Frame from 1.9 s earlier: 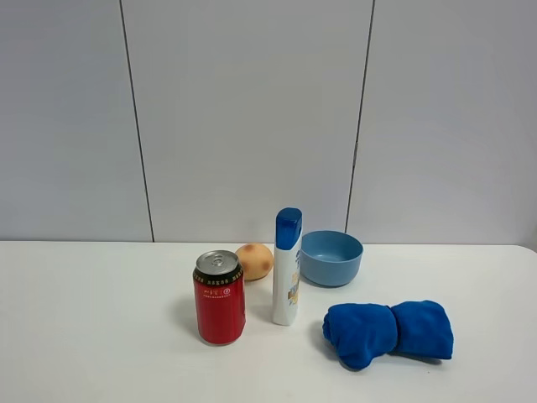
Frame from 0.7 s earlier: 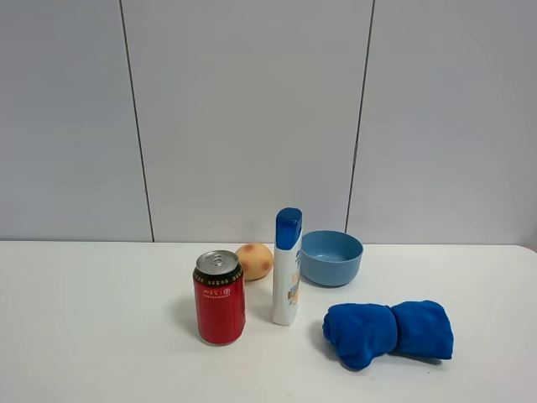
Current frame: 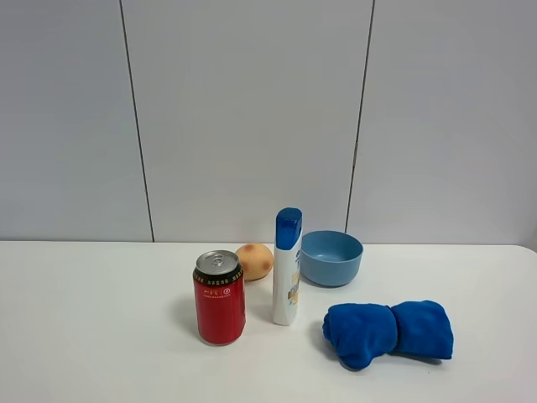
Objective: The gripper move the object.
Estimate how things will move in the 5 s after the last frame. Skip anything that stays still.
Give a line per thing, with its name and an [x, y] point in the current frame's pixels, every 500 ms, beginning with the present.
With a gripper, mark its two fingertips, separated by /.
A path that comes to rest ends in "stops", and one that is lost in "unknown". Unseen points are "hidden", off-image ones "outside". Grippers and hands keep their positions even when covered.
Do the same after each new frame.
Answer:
black robot gripper: outside outside outside outside outside [426, 160]/[494, 165] [375, 172]/[440, 173] [350, 220]/[410, 223] [345, 240]/[401, 245] [339, 260]/[392, 266] [343, 262]/[386, 268]

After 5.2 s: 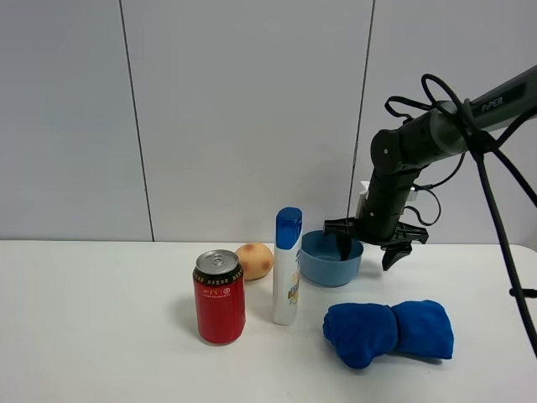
blue bowl: [331, 258] [334, 258] [333, 257] [335, 236] [322, 171] [244, 127] [167, 94] [108, 185] [102, 223] [112, 277] [124, 309]
black robot gripper: [344, 263]/[384, 269] [360, 263]/[369, 265] [360, 262]/[365, 264] [362, 240]/[367, 242] [352, 176]/[358, 177] [284, 131]/[291, 132] [217, 97]/[225, 97] [155, 181]/[162, 178] [140, 210]/[145, 207] [141, 259]/[146, 255] [147, 289]/[151, 284]

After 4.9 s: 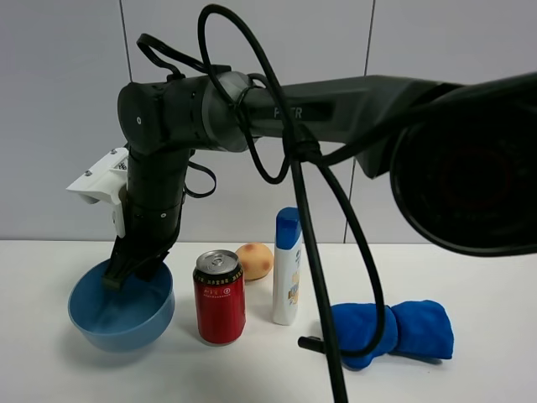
blue bowl: [121, 304] [133, 323] stops
black robot gripper: [145, 285]/[149, 280] [151, 302]/[154, 296] [147, 307]/[156, 295] [154, 282]/[181, 252] [139, 150]/[189, 114] outside outside [435, 37]/[535, 52] outside outside outside

